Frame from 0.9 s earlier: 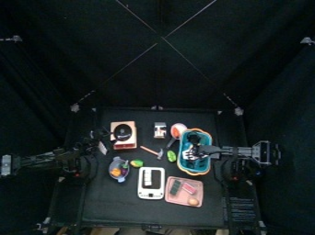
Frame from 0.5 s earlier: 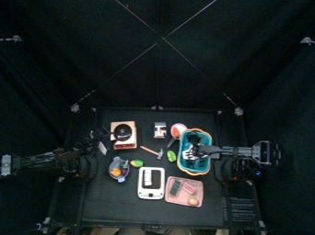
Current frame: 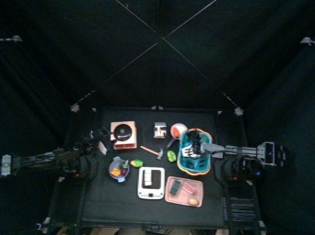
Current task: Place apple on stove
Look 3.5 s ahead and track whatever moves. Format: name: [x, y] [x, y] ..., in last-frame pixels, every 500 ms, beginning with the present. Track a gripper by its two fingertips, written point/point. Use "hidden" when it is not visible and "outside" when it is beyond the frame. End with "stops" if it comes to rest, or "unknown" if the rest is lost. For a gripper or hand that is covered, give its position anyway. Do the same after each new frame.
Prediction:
red apple: hidden hidden hidden [165, 165] [160, 173] [157, 175] stops
robot's right gripper: [183, 155]/[192, 153] [178, 156]/[187, 154] [173, 157]/[181, 155] [163, 166]/[170, 162] [157, 179]/[164, 174] [155, 181]/[162, 175] [154, 180]/[161, 174] [152, 180]/[160, 173]

